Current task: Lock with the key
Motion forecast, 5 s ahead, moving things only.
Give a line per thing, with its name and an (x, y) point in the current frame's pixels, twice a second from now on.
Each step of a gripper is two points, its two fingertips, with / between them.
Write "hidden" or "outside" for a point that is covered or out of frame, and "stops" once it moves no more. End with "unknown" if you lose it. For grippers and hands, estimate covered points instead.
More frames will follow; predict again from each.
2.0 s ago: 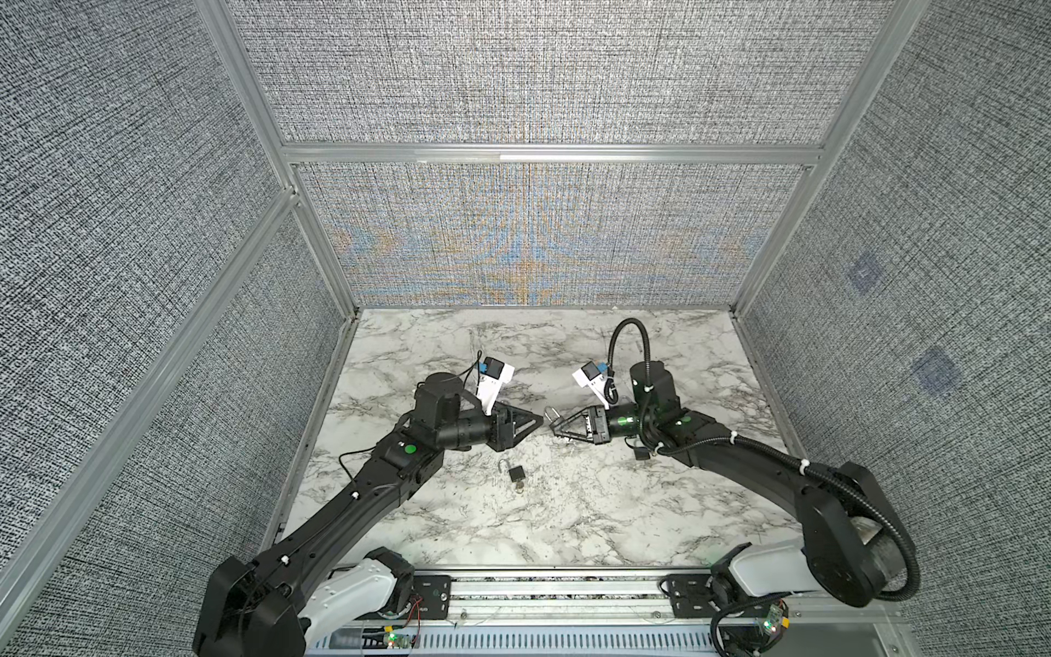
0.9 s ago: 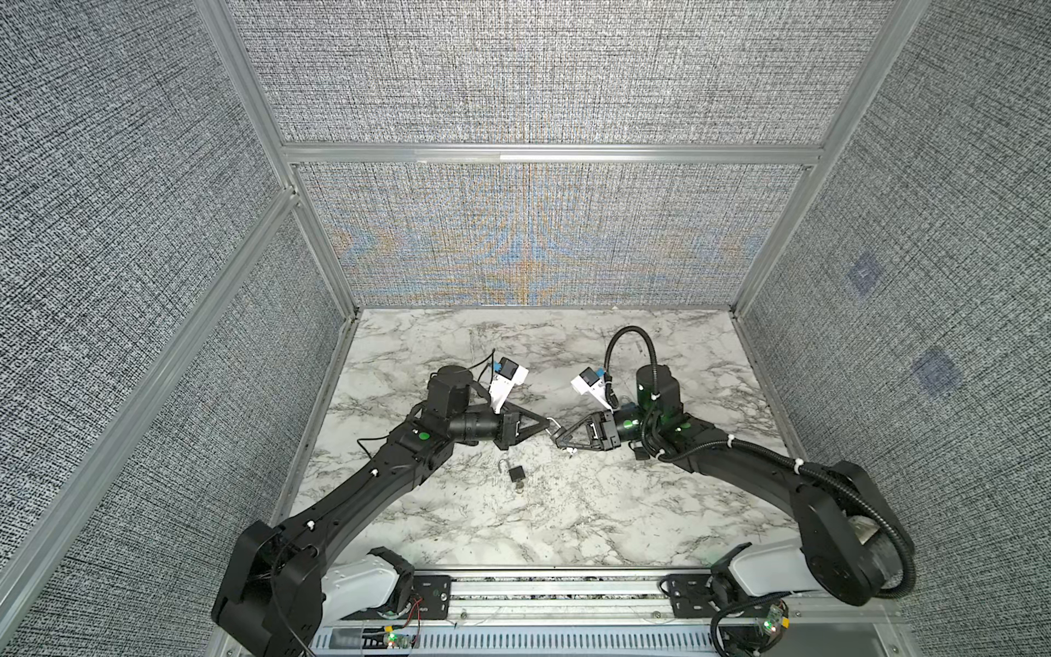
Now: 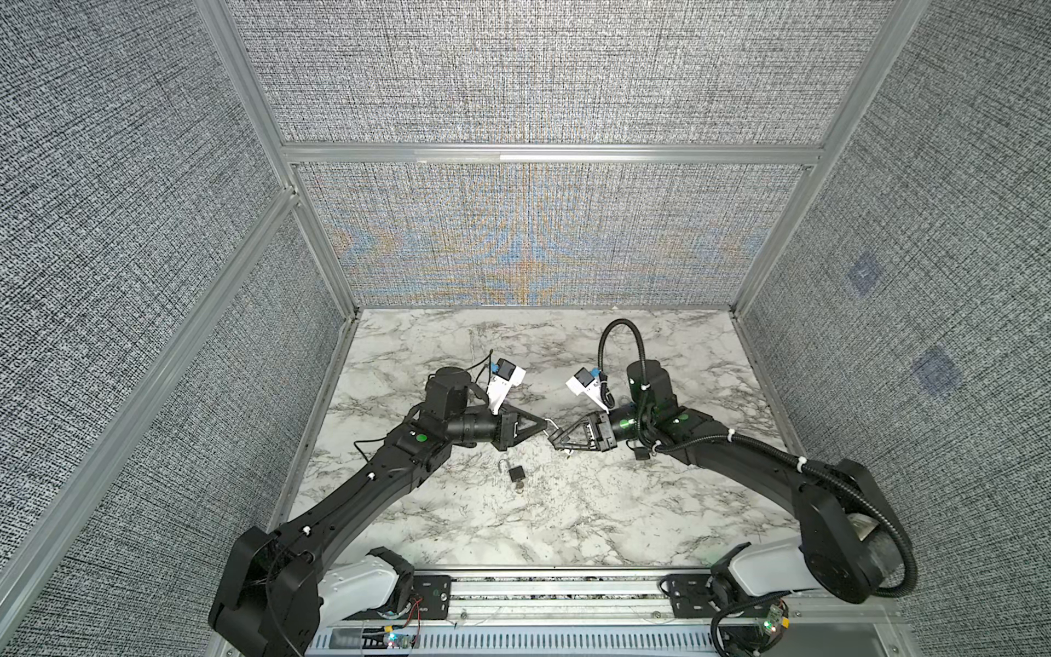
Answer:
dark grey padlock: (553, 432) (552, 434) (553, 435) (554, 433) (555, 431) (557, 428) (558, 426) (557, 426) (556, 441) (552, 459) (549, 467)
small silver key: (567, 450) (565, 452) (565, 451) (565, 450) (565, 447) (566, 442) (566, 440) (567, 443) (568, 461) (566, 476) (565, 480)
left gripper: (549, 422)/(549, 427) (549, 424)/(549, 429) (549, 425)/(549, 430) (550, 423)/(550, 428) (552, 419)/(550, 426) (552, 414)/(550, 421) (552, 412)/(550, 418) (547, 408)/(546, 415) (542, 416)/(540, 423) (542, 434)/(541, 441) (541, 443)/(540, 451)
right gripper: (553, 447)/(557, 439) (552, 448)/(557, 441) (552, 448)/(557, 442) (552, 446)/(557, 440) (554, 444)/(559, 436) (555, 438)/(561, 430) (554, 435)/(561, 427) (555, 437)/(561, 430) (555, 455)/(558, 448) (552, 471)/(554, 463) (550, 477)/(552, 469)

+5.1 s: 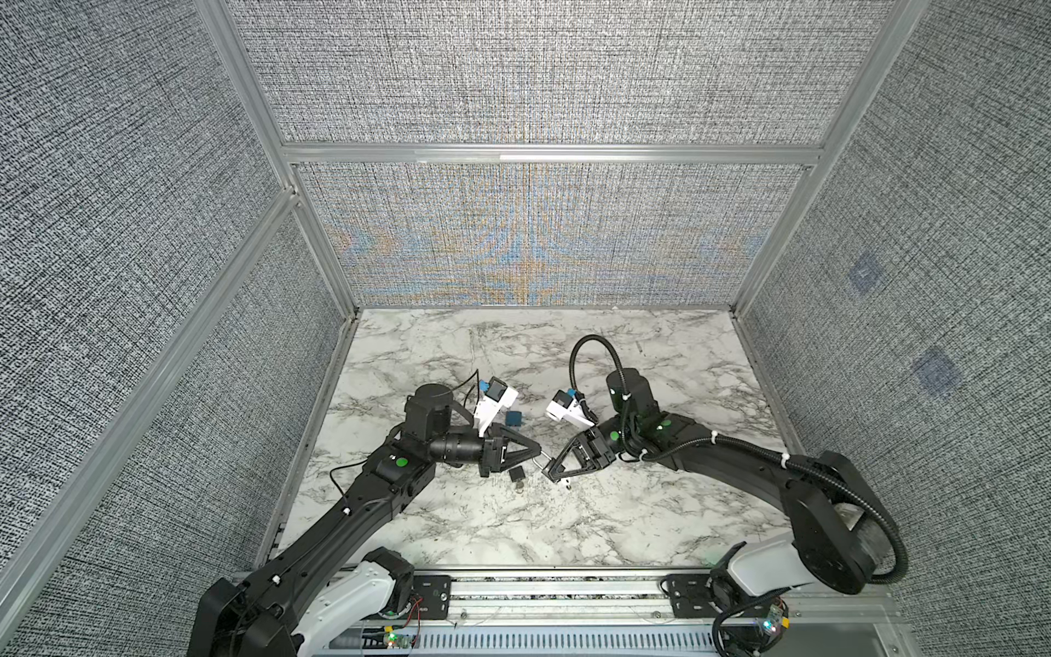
dark grey padlock: (549, 468) (549, 468) (547, 465) (547, 464) (547, 461) (547, 456) (546, 451) (545, 449) (545, 447) (548, 439) (550, 431)
small silver key: (565, 481) (565, 481) (563, 478) (563, 477) (562, 474) (561, 470) (559, 466) (558, 464) (558, 461) (560, 453) (562, 446)
left gripper: (540, 445)/(540, 453) (540, 445)/(540, 452) (539, 442)/(539, 450) (540, 442)/(539, 449) (541, 440)/(541, 446) (543, 436)/(542, 442) (545, 433)/(543, 439) (547, 435)/(545, 441) (548, 436)/(546, 442) (549, 429)/(548, 434) (550, 421)/(549, 426)
right gripper: (550, 478)/(552, 470) (550, 478)/(552, 470) (549, 475)/(550, 466) (549, 474)/(550, 465) (549, 471)/(550, 463) (548, 466)/(550, 458) (546, 461)/(549, 453) (545, 459)/(549, 451) (548, 455)/(552, 448) (551, 449)/(554, 444) (553, 446)/(556, 441)

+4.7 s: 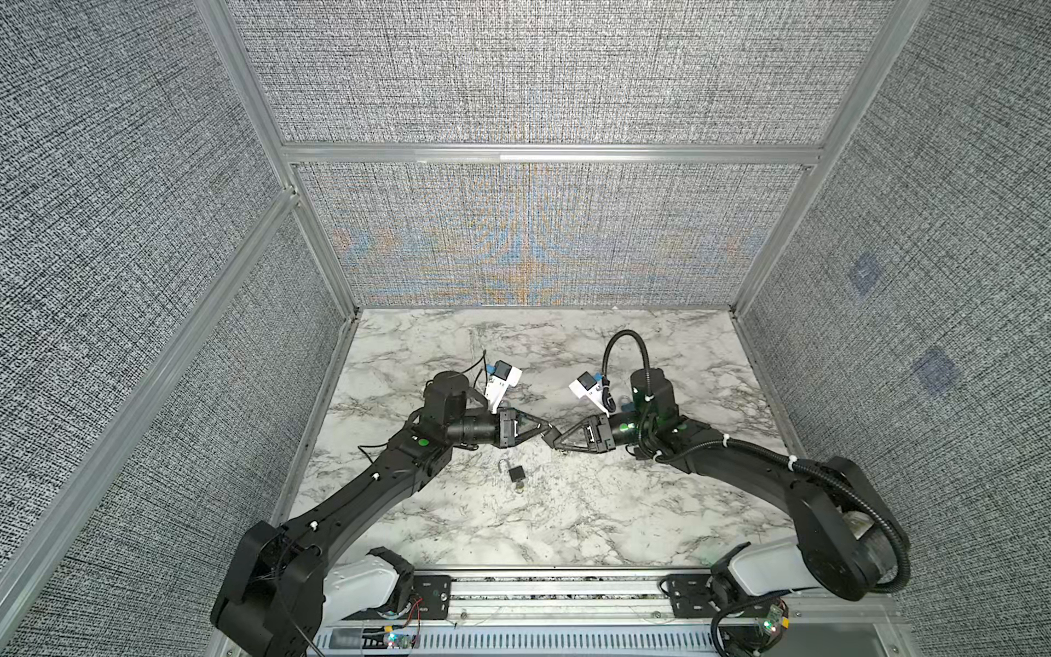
dark grey padlock: (550, 434) (550, 430) (548, 426) (547, 410) (569, 413) (589, 418) stops
small silver key: (562, 448) (561, 444) (562, 440) (569, 429) (600, 422) (626, 416) (626, 420) (625, 425) (622, 424) (609, 424) hidden
left gripper: (550, 424)/(549, 429) (549, 420)/(548, 425) (547, 414)/(546, 419) (545, 399)/(544, 403) (569, 403)/(567, 408) (591, 408)/(587, 413) (598, 411)/(593, 416) (595, 404)/(591, 411) (578, 390)/(577, 395) (567, 364)/(567, 369) (561, 368)/(559, 373)
right gripper: (552, 447)/(555, 442) (554, 445)/(557, 440) (557, 442)/(560, 438) (569, 437)/(571, 432) (600, 427)/(602, 422) (626, 419)/(627, 414) (626, 422)/(627, 417) (625, 427)/(627, 422) (622, 425)/(625, 420) (608, 423)/(611, 418) (603, 418)/(605, 413)

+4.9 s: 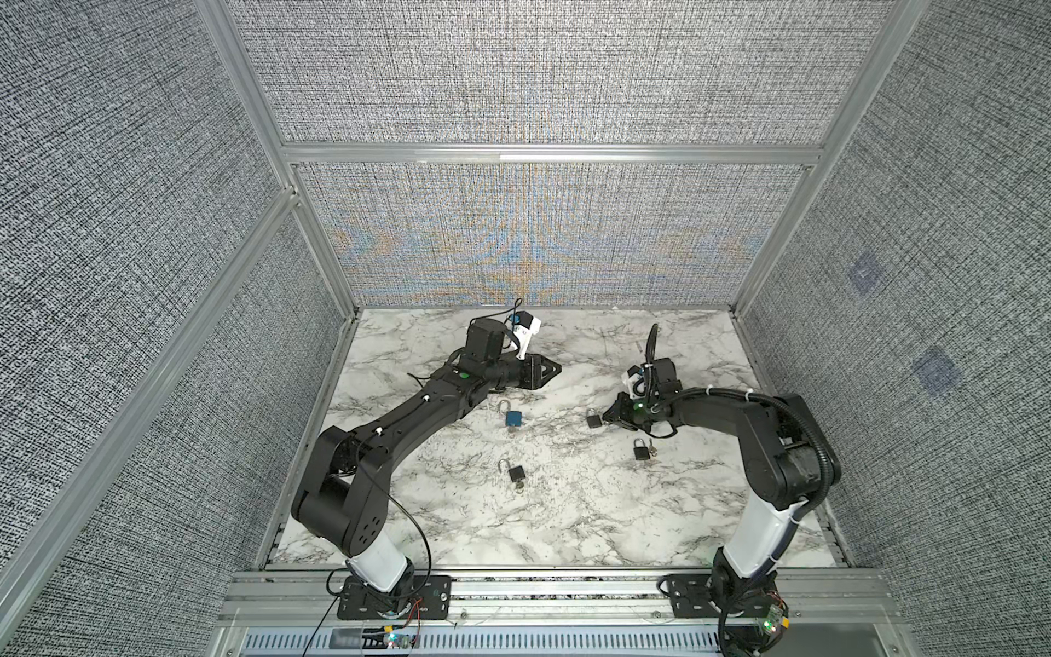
left gripper: (562, 366)/(560, 371) (557, 373)/(555, 378) (514, 400)/(512, 406) (477, 416)/(476, 423) (459, 420)/(458, 427) (460, 422)/(459, 429) (466, 423)/(464, 430) (484, 426)/(482, 433) (505, 428)/(503, 435) (513, 431)/(511, 438) (516, 433)/(514, 439)
right gripper: (603, 419)/(604, 414) (606, 412)/(608, 407) (563, 446)/(559, 433) (529, 470)/(521, 453) (514, 483)/(502, 464) (511, 488)/(498, 469) (515, 486)/(503, 467) (522, 476)/(512, 459) (524, 467)/(516, 451) stops

